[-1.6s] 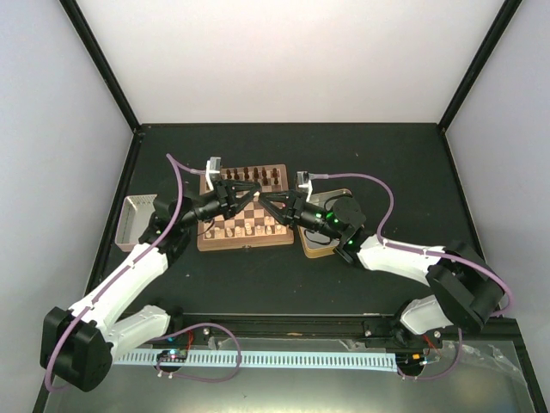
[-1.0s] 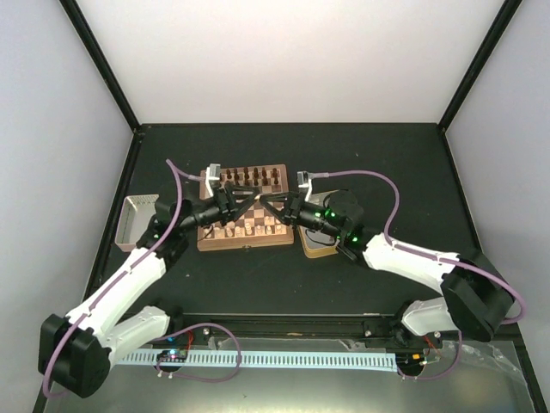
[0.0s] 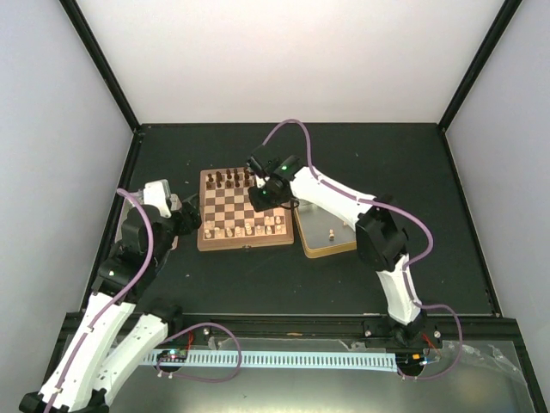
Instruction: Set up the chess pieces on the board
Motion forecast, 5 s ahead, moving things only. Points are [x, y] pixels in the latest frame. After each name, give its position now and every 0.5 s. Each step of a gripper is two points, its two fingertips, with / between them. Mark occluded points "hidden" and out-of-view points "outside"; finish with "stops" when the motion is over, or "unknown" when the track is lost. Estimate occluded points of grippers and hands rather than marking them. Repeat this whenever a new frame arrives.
robot's right gripper: [259, 205]/[260, 205] [256, 215]/[257, 214] [258, 220]/[260, 220] [257, 221]/[262, 219] [254, 209]/[261, 206] [320, 198]/[330, 199] [337, 214]/[345, 216] [342, 220]/[352, 223] [342, 219]/[350, 221] [348, 212]/[355, 214] [350, 216]/[357, 219]

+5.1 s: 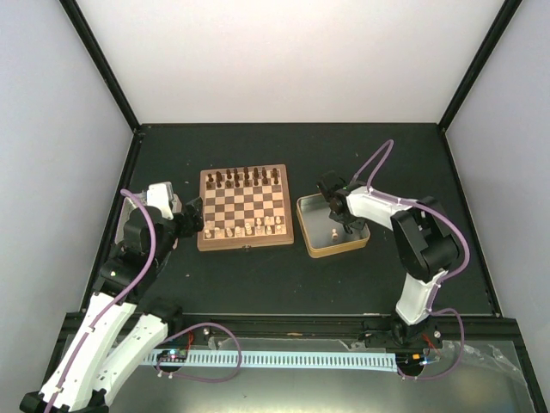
robot's left gripper: [172, 204]/[201, 200] [172, 204]/[201, 200] [172, 203]/[201, 200] [176, 204]/[205, 201] [177, 204]/[205, 201] [177, 204]/[206, 201] [177, 204]/[206, 201] [202, 204]/[227, 206] [266, 213]/[281, 212] [298, 206]/[308, 202] [304, 205]/[310, 203]
robot's right gripper: [351, 217]/[357, 219] [354, 214]/[358, 217] [358, 216]/[358, 216] [356, 209]/[365, 216] [359, 213]/[363, 219] [360, 212]/[363, 219] [362, 214]/[362, 216] [348, 206]/[350, 207] [326, 210]/[328, 211] [319, 207]/[320, 208] [314, 206]/[316, 207]

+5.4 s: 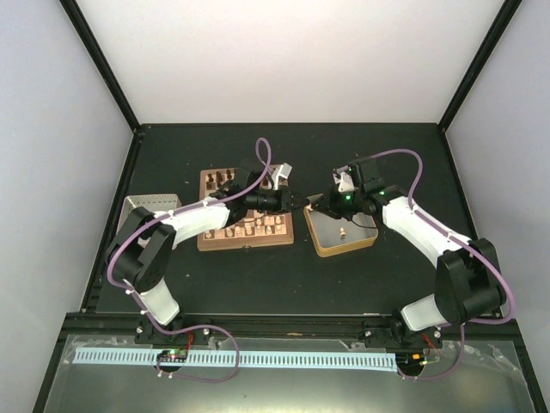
white pawn: [309, 207] hidden hidden hidden [221, 225] stops
robot's left gripper: [306, 204]/[309, 203] [295, 206]/[297, 206] [227, 210]/[229, 209] [220, 217]/[222, 216] [221, 218]/[223, 218] [218, 223]/[223, 220] [213, 216]/[222, 212] [194, 199]/[207, 194] [163, 191]/[181, 185] [163, 194]/[182, 187] [164, 195]/[183, 189]
robot's right gripper: [313, 206]/[314, 207] [320, 206]/[321, 207] [327, 207]/[329, 208] [328, 208]/[329, 209] [327, 209]/[329, 210] [328, 209]/[330, 210] [328, 207]/[330, 207] [265, 188]/[267, 188] [239, 210]/[241, 209] [246, 215]/[248, 214] [249, 218]/[251, 217]

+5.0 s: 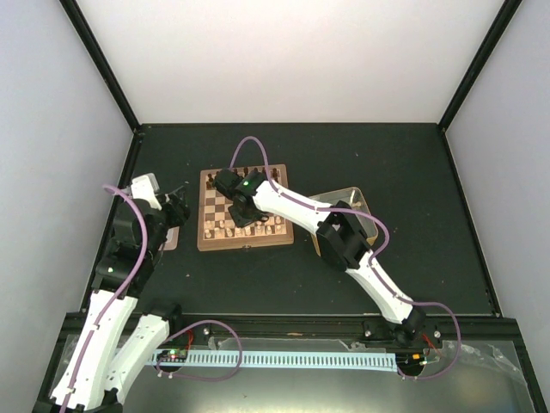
robot's left gripper: [164, 195]/[184, 189] [165, 195]/[184, 189] [166, 196]/[186, 190] [167, 196]/[187, 190] [168, 196]/[187, 190] [168, 196]/[188, 190] [177, 197]/[197, 191] [208, 209]/[223, 205] [217, 216]/[227, 215] [217, 225]/[223, 225] [214, 223]/[223, 223]
robot's right gripper: [249, 218]/[251, 217] [247, 219]/[253, 216] [245, 214]/[253, 210] [246, 211]/[250, 210] [244, 217]/[248, 216] [248, 218]/[252, 217] [244, 206]/[251, 203] [278, 199]/[285, 198] [285, 206]/[291, 205] [285, 202]/[291, 202] [286, 201]/[292, 201]

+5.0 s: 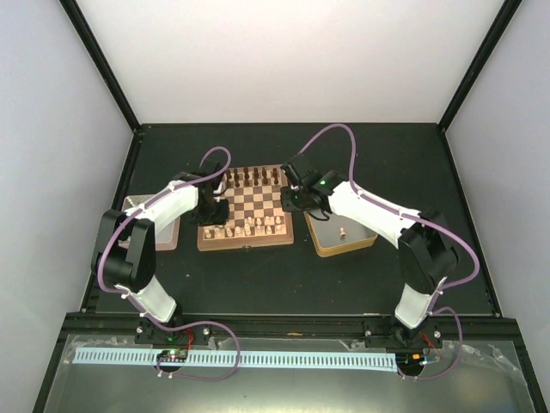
white pawn: hidden hidden hidden hidden hidden hidden [268, 194] [259, 202] [259, 198] [258, 195] [255, 192]
robot's left gripper: [214, 223]/[223, 223] [220, 198]/[233, 196] [222, 192]/[236, 191] [223, 193]/[236, 193] [223, 194]/[236, 194] [230, 196]/[244, 196] [247, 199]/[259, 199] [256, 203]/[261, 200] [259, 204]/[260, 202] [258, 197]/[258, 194] [257, 191]/[256, 188]
robot's right gripper: [287, 201]/[293, 200] [338, 203]/[345, 205] [348, 201]/[354, 206] [353, 205]/[357, 209] [355, 205]/[356, 205] [320, 197]/[321, 198] [267, 199]/[267, 199] [260, 207]/[260, 206] [258, 204]/[262, 201] [259, 195]/[268, 196] [259, 192]/[263, 193]

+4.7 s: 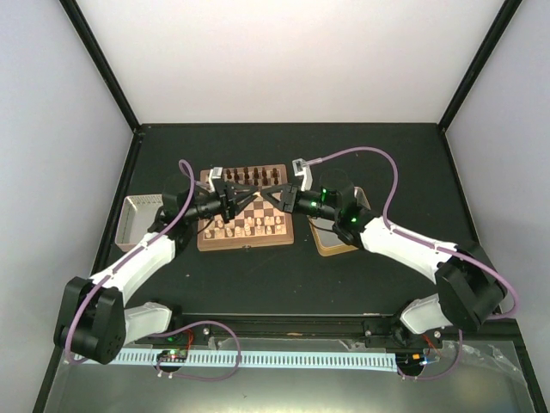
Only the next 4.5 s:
white pawn: [258, 194] [254, 191] [252, 188] [251, 184] hidden hidden hidden hidden [240, 223] [240, 223]
robot's left gripper: [257, 193]/[256, 189] [257, 192]/[256, 188] [255, 196]/[254, 186] [210, 200]/[220, 189] [161, 186]/[186, 180] [152, 188]/[179, 181] [152, 189]/[179, 181] [152, 189]/[179, 181] [152, 189]/[179, 181] [170, 188]/[196, 185]
robot's right gripper: [261, 193]/[266, 194] [259, 192]/[262, 193] [256, 190]/[257, 191] [260, 191]/[262, 191] [242, 201]/[244, 201] [240, 216]/[242, 215] [239, 220]/[241, 219] [239, 220]/[242, 219] [233, 215]/[240, 213] [287, 178]/[303, 178]

